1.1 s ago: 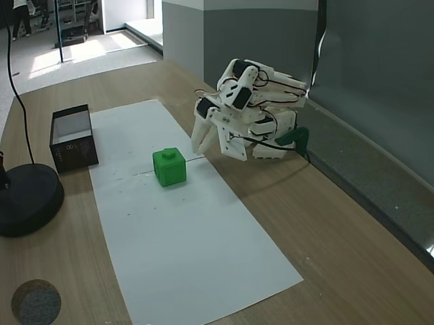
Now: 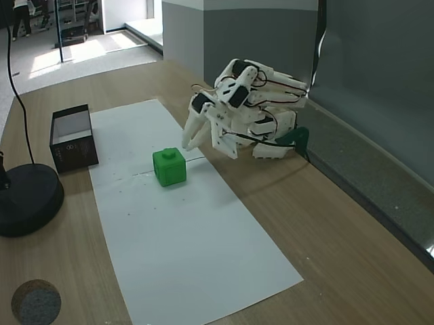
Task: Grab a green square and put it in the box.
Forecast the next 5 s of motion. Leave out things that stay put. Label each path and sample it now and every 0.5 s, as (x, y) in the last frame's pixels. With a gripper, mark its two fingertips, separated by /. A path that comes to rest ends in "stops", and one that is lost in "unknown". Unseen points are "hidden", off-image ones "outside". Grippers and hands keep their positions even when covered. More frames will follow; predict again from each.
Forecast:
green cube block: (170, 167) (170, 167) (170, 167) (170, 167) (168, 166) (148, 156) (106, 135) (72, 121) (70, 133) (69, 137) (69, 137)
gripper: (184, 150)/(184, 150) (176, 117)/(159, 100) (183, 127)/(150, 131) (187, 158)/(156, 170) (179, 170)/(157, 177) (136, 140)/(119, 140) (70, 91)/(61, 82) (72, 130)/(58, 120) (76, 77)/(75, 77) outside (189, 53)/(189, 53)

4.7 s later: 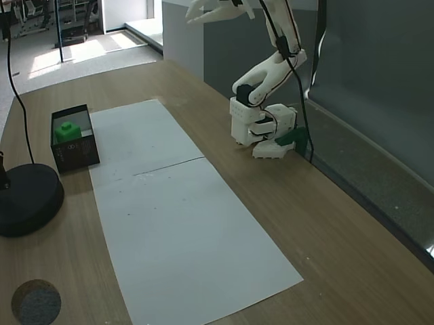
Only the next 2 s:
gripper: (186, 23)/(186, 23) (187, 75)/(187, 75) (170, 117)/(170, 117) (181, 151)/(181, 151) (194, 154)/(194, 154)

